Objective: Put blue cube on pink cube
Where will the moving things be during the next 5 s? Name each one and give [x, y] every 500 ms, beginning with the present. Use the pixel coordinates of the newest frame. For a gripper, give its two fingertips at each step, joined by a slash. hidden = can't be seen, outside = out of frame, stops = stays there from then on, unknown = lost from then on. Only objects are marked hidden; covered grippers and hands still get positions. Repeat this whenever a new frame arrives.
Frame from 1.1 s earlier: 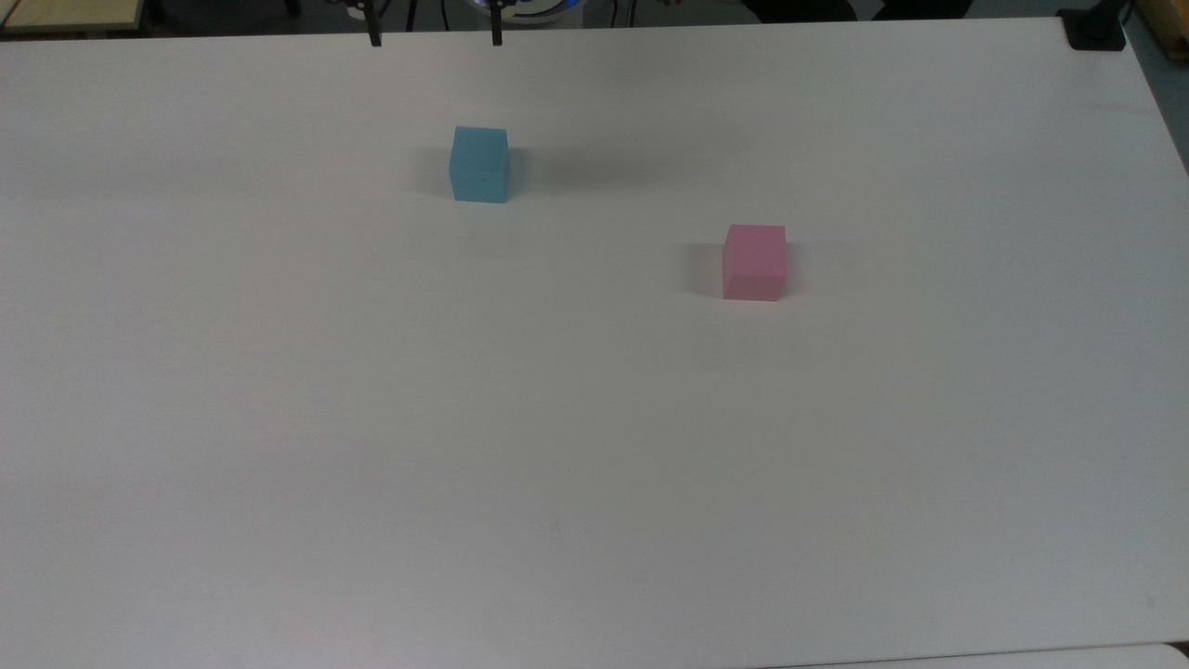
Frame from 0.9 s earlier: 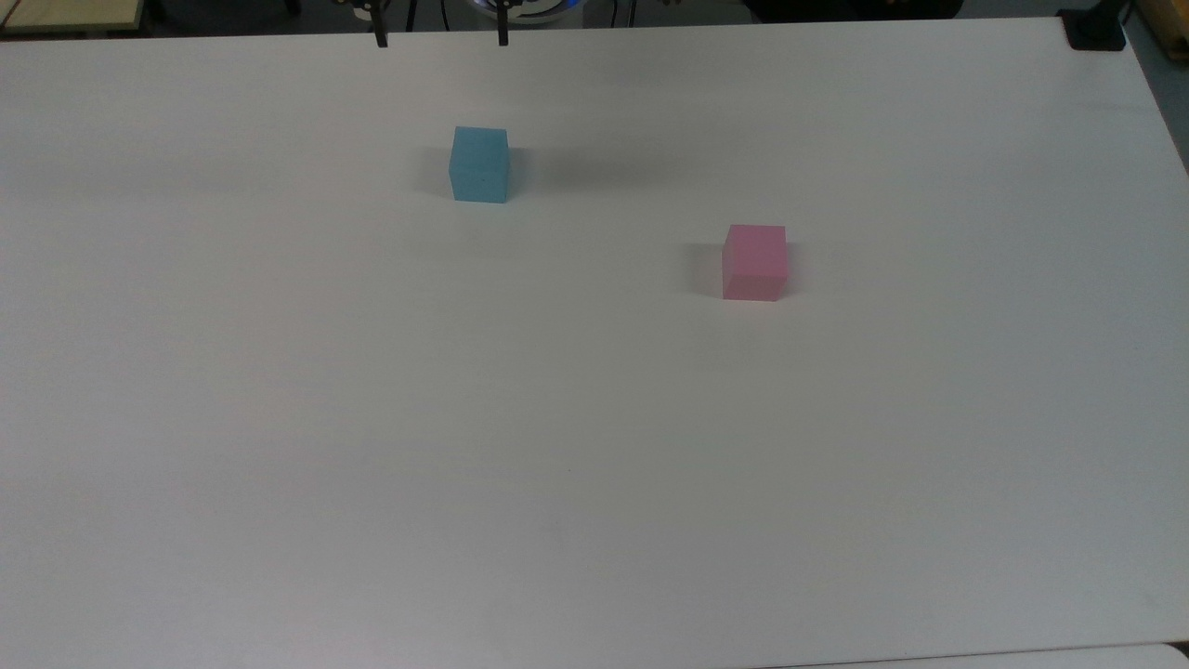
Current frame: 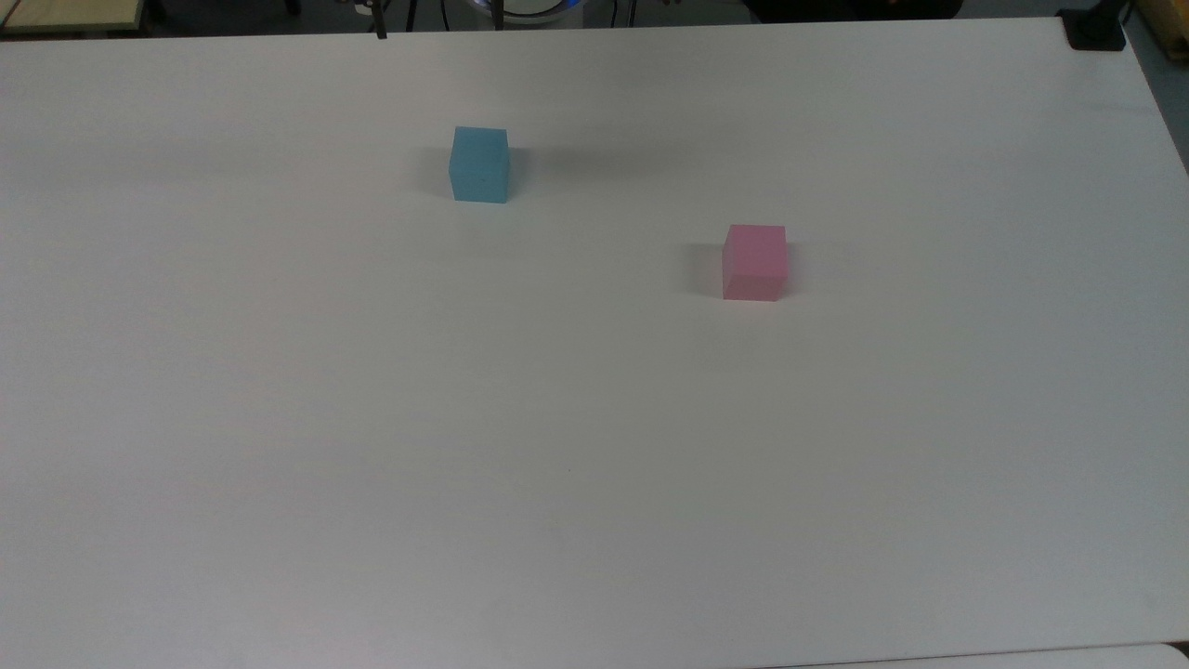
blue cube: [479, 164] [479, 164] [479, 164] [479, 164] [479, 164] [479, 164] [479, 164] [479, 164] [479, 164] [470, 173] [477, 133]
gripper: [386, 33]/[496, 34] [400, 28]/[506, 28] [424, 53]/[520, 59] [442, 79]/[531, 88] [442, 81]/[529, 90] [448, 118]/[530, 128] [448, 138]/[526, 148] [440, 153]/[517, 163] [436, 159]/[506, 168] [444, 167]/[492, 174] [450, 129]/[500, 138]

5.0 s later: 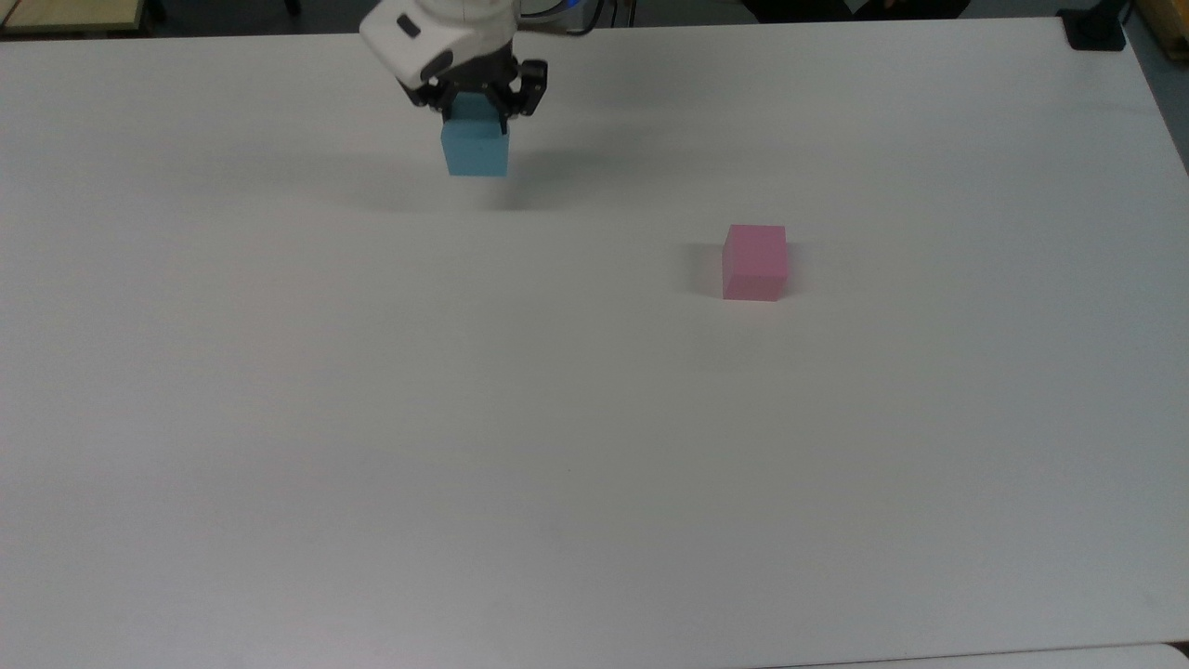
blue cube: [476, 134] [544, 110] [635, 118] [703, 159] [740, 204] [752, 218] [762, 232] stops
gripper: [449, 131]/[499, 139] [511, 109]/[566, 114] [605, 118]/[662, 124] [688, 179]/[742, 185] [715, 226]/[766, 234] [727, 237]/[776, 245] [726, 243]/[804, 256] [727, 240]/[815, 257] [641, 170]/[739, 197] [498, 47]/[606, 81] [364, 8]/[479, 33]

